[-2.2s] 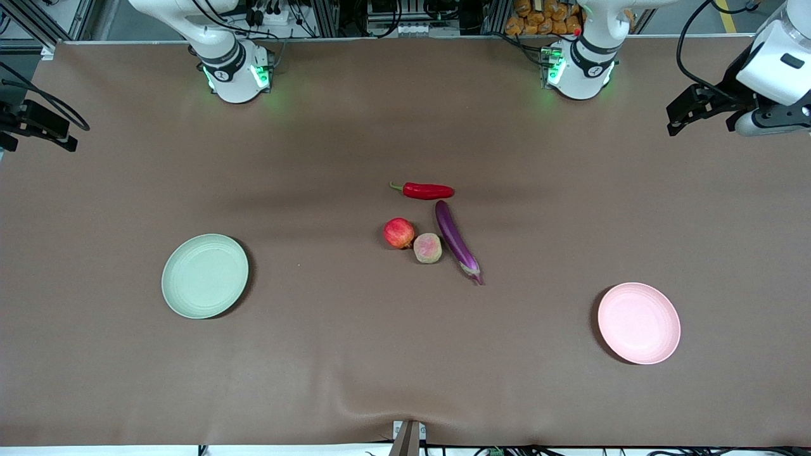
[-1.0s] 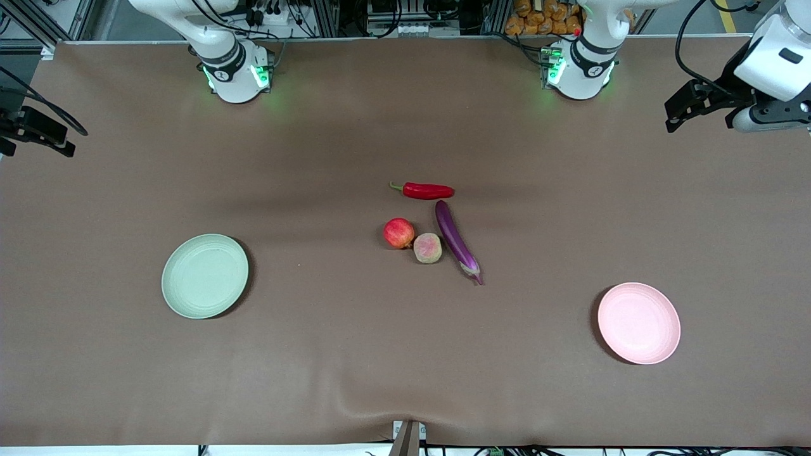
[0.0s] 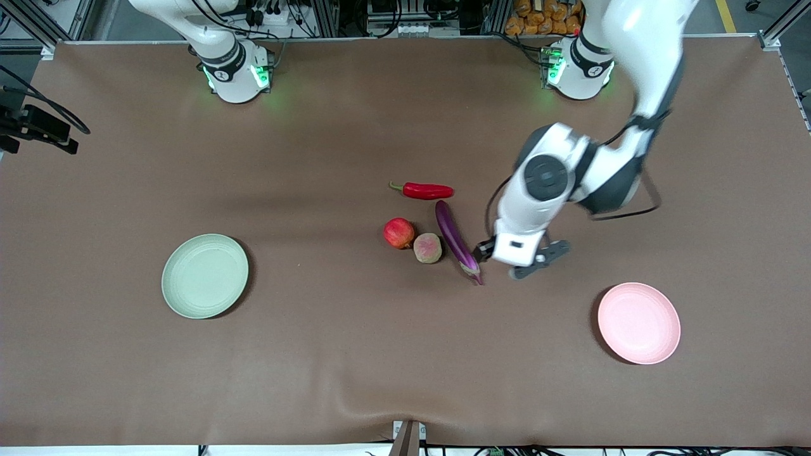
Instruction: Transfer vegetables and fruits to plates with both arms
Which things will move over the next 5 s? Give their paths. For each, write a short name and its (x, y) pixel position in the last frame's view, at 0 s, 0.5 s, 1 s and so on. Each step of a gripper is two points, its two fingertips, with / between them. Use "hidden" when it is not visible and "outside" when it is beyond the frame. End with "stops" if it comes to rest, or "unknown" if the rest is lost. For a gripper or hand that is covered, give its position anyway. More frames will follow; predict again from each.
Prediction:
purple eggplant: (457, 241) (457, 241) (457, 241) (540, 261) (637, 278) (655, 299) (652, 303) (647, 305) stops
robot's left gripper: (484, 258)/(515, 240) (448, 259)/(474, 242) (451, 254)/(465, 245) (525, 274)/(538, 268) (628, 290)/(641, 287) (650, 310)/(663, 307) (644, 318)/(658, 314) (634, 315)/(668, 304) (583, 271)/(615, 252) (542, 254)/(562, 227) (494, 233)/(505, 201)
robot's right gripper: (20, 148)/(74, 149) (20, 148)/(74, 149) (19, 148)/(74, 149) (19, 148)/(73, 149) (31, 157)/(84, 157) (98, 202)/(146, 197) (177, 238)/(221, 233) (288, 229)/(329, 229) (376, 225)/(412, 224) (378, 228)/(411, 228) (383, 231)/(413, 231)

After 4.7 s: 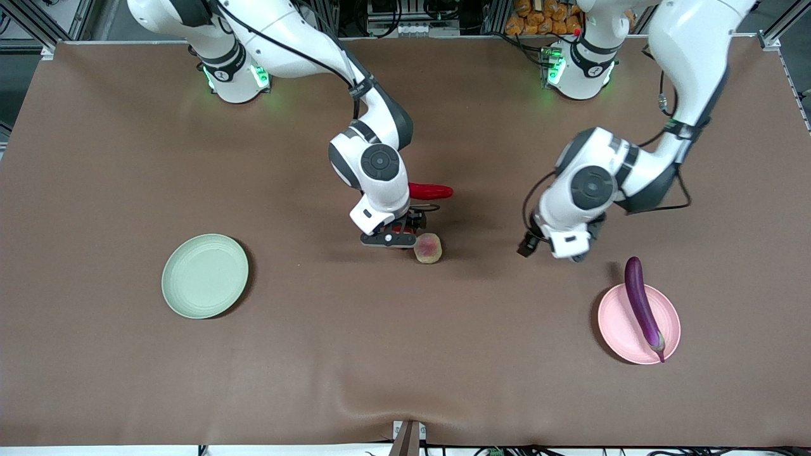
red chili pepper: (426, 191) (426, 191) (426, 191) (426, 191) (426, 191) (432, 196) (465, 215) (526, 247) (587, 278) (626, 308) (628, 320)
red pomegranate: (399, 233) (399, 233) (317, 250) (230, 262) (171, 263) (183, 262) stops
robot's left gripper: (522, 246)/(538, 216) (478, 227)/(487, 196) (440, 208)/(448, 178) (431, 207)/(437, 179) (423, 207)/(429, 179) (421, 198)/(425, 186) (449, 215)/(453, 205) (510, 240)/(517, 231) (583, 277)/(592, 268) (618, 308)/(628, 300) (617, 318)/(628, 313)
robot's right gripper: (380, 229)/(413, 230) (377, 233)/(405, 234) (317, 241)/(350, 239) (202, 258)/(235, 256) (149, 257)/(179, 259) (168, 259)/(197, 260) (153, 260)/(187, 262) (169, 250)/(203, 254) (275, 240)/(306, 257) (370, 241)/(395, 262) (413, 232)/(437, 252)

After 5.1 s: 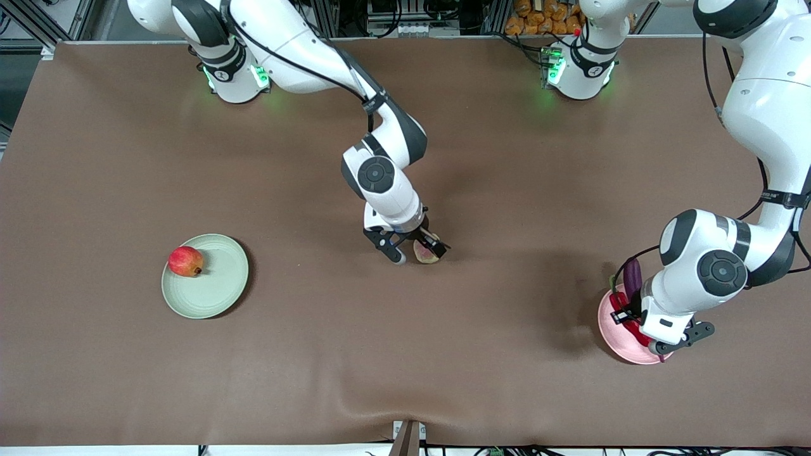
pink-green peach: (427, 248) (429, 251) (377, 259) (260, 271) (210, 280) stops
robot's left gripper: (618, 318)/(629, 313) (618, 324)/(629, 319) (624, 332)/(653, 318) (649, 320)/(683, 302) (685, 266)/(729, 248) (685, 208)/(735, 193) (705, 175)/(758, 165) (695, 166)/(746, 155) (696, 162)/(747, 152) (689, 157)/(741, 148) (687, 152)/(739, 144)
robot's right gripper: (414, 233)/(438, 253) (419, 242)/(438, 258) (364, 249)/(384, 269) (243, 266)/(267, 283) (192, 277)/(214, 289) (195, 278)/(217, 289) (183, 285)/(215, 294) (115, 264)/(158, 271) (50, 191)/(101, 194) (49, 158)/(99, 158) (78, 153)/(128, 152)

